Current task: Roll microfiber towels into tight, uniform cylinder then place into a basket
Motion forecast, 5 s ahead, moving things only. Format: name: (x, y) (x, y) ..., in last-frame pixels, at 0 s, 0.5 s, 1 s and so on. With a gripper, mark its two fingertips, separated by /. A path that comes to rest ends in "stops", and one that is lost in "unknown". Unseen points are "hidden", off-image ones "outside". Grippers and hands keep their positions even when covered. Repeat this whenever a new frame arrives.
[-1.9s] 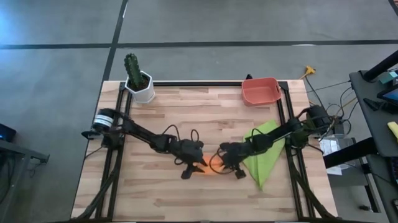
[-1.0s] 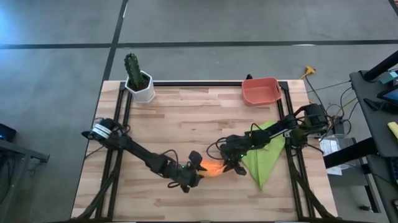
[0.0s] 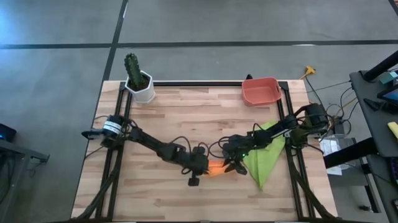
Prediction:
orange microfiber towel: (215, 168) (217, 170) (218, 170) (217, 169) (217, 169) (216, 167) (214, 168) (211, 170) (208, 172) (218, 150) (227, 128)
robot's left gripper: (208, 172)/(208, 172) (208, 173)/(208, 173) (208, 174)/(208, 174) (208, 173)/(208, 173) (209, 173)/(209, 173) (208, 173)/(208, 173) (208, 171)/(208, 171) (207, 172)/(207, 172) (205, 175)/(204, 177) (199, 167)/(199, 170) (201, 156)/(201, 159)
robot's right gripper: (225, 172)/(224, 168) (231, 174)/(226, 167) (232, 175)/(228, 167) (223, 177)/(220, 170) (218, 174)/(215, 167) (216, 171)/(213, 161) (216, 175)/(212, 166) (213, 173)/(210, 166) (212, 175)/(212, 174) (216, 178)/(216, 177) (220, 155)/(219, 155)

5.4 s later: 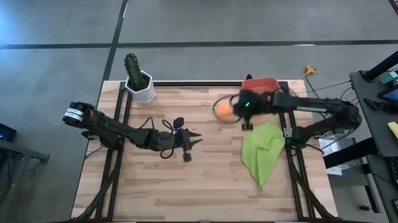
orange microfiber towel: (234, 111) (245, 104) (256, 96) (252, 97) (239, 103) (225, 108) (226, 100) (233, 95) (243, 94) (246, 95) (248, 96)
red plastic basket: (261, 92) (261, 92) (261, 92) (252, 95) (237, 101) (223, 106) stops
robot's left gripper: (202, 135)/(202, 139) (203, 138)/(203, 142) (200, 135)/(200, 138) (190, 129)/(190, 133) (188, 129)/(188, 132) (188, 131)/(188, 134) (198, 121)/(199, 124) (208, 121)/(208, 125) (212, 123)/(211, 125) (217, 119)/(215, 122) (217, 118)/(215, 123)
robot's right gripper: (235, 113)/(235, 113) (258, 81)/(258, 80) (256, 92)/(256, 92) (240, 102)/(240, 102) (221, 113)/(221, 113) (222, 104)/(222, 103) (226, 101)/(226, 100) (231, 96)/(231, 95) (241, 94)/(241, 93) (242, 98)/(242, 97) (243, 96)/(244, 95)

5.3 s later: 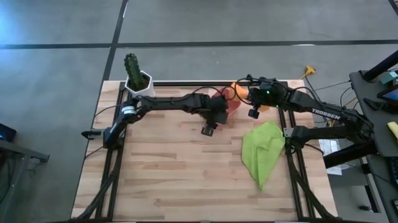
orange microfiber towel: (249, 97) (250, 98) (250, 99) (247, 104) (244, 111) (240, 119) (232, 123) (223, 127) (215, 133) (215, 143) (216, 146)
red plastic basket: (223, 107) (222, 107) (222, 107) (218, 115) (215, 127) (215, 136) stops
robot's left gripper: (219, 118)/(217, 124) (221, 118)/(220, 123) (217, 122)/(217, 126) (208, 130)/(208, 130) (198, 144)/(198, 144) (200, 153)/(199, 153) (200, 142)/(195, 147) (190, 132)/(189, 136) (192, 135)/(192, 137) (193, 138)/(192, 140) (196, 141)/(196, 144)
robot's right gripper: (244, 97)/(245, 97) (245, 98)/(245, 97) (245, 99)/(245, 98) (244, 102)/(244, 102) (239, 113)/(240, 113) (239, 120)/(239, 119) (236, 118)/(236, 117) (218, 128)/(218, 128) (211, 135)/(211, 134) (213, 147)/(212, 146) (214, 152)/(214, 152)

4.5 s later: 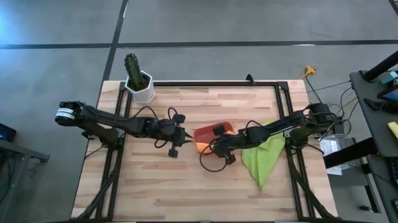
orange microfiber towel: (215, 143) (216, 146) (217, 147) (217, 147) (218, 148) (217, 148) (217, 148) stops
robot's left gripper: (193, 138)/(192, 140) (196, 141)/(196, 144) (206, 148)/(206, 151) (207, 150)/(206, 152) (207, 150)/(206, 152) (206, 148)/(205, 150) (207, 145)/(206, 147) (206, 146)/(205, 148) (206, 145)/(205, 148) (206, 144)/(205, 146) (188, 124)/(188, 127)
robot's right gripper: (213, 147)/(212, 146) (214, 152)/(214, 152) (215, 153)/(213, 149) (215, 153)/(213, 147) (218, 153)/(216, 144) (227, 143)/(225, 135) (228, 134)/(228, 134) (226, 140)/(226, 140) (229, 144)/(229, 144) (225, 139)/(225, 139) (208, 142)/(208, 142)

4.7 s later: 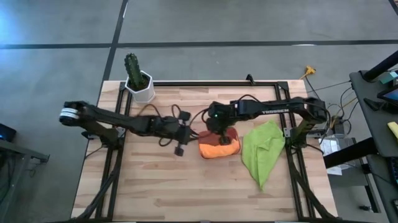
robot's left gripper: (199, 135)/(199, 137) (185, 124)/(186, 126) stops
robot's right gripper: (211, 133)/(211, 133) (207, 145)/(207, 145) (205, 147)/(204, 147) (205, 152)/(205, 152) (205, 147)/(205, 147) (224, 142)/(224, 142) (234, 141)/(234, 141) (236, 146)/(236, 146) (232, 137)/(232, 137) (227, 163)/(227, 163) (226, 169)/(226, 169)

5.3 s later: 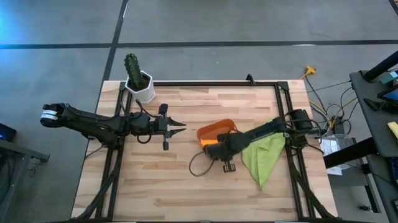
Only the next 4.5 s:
orange microfiber towel: (220, 142) (213, 123) (208, 107) stops
red plastic basket: (218, 136) (213, 118) (208, 103) stops
robot's left gripper: (186, 125)/(186, 127) (186, 126)/(186, 128) (186, 125)/(187, 127) (196, 126)/(196, 128) (205, 128)/(205, 131) (221, 153)/(220, 156) (239, 179)/(237, 181) (250, 192)/(246, 196) (258, 195)/(253, 199) (257, 180)/(253, 184)
robot's right gripper: (223, 156)/(223, 156) (211, 132)/(211, 132) (204, 116)/(204, 116) (209, 120)/(209, 120) (220, 123)/(220, 123) (239, 139)/(239, 139) (254, 139)/(254, 139) (258, 142)/(258, 142) stops

